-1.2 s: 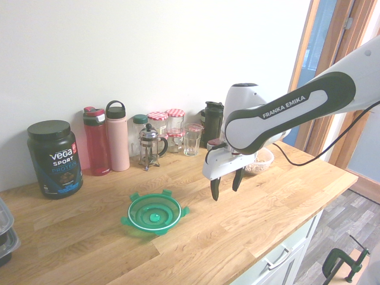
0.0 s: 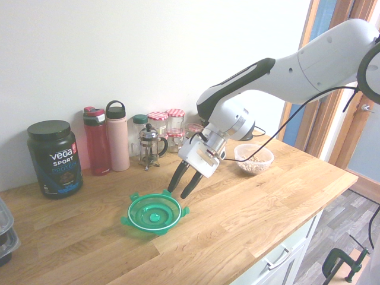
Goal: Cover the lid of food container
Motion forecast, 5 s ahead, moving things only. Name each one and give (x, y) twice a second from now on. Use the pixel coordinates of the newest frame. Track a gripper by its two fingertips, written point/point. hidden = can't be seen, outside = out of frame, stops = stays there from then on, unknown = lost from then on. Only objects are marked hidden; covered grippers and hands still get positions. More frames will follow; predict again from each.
green plastic lid: (154, 213) (154, 213) (153, 214) (150, 215) (147, 216) (147, 213) (197, 172) (235, 137) (260, 121) (275, 124) (274, 126)
robot gripper: (170, 191)/(183, 198) (163, 197)/(177, 204) (156, 204)/(171, 210) (156, 208)/(169, 212) (159, 212)/(167, 213) (161, 207)/(166, 209) (209, 163)/(212, 163) (242, 127)/(245, 125) (264, 111)/(267, 107) (275, 113)/(278, 109) (271, 115)/(274, 111)

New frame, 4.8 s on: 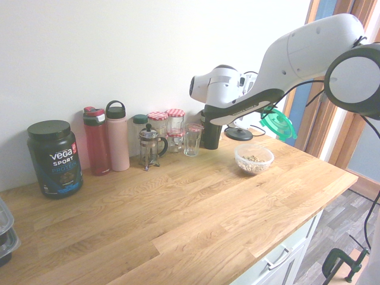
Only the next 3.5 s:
green plastic lid: (278, 123) (269, 129) (259, 134) (260, 135) (260, 137) (260, 139) (255, 146) (251, 153)
robot gripper: (275, 113)/(278, 109) (266, 119)/(268, 115) (256, 126)/(259, 122) (256, 128)/(258, 124) (255, 130)/(258, 126) (254, 133)/(257, 128) (239, 145)/(249, 135) (225, 157)/(240, 142)

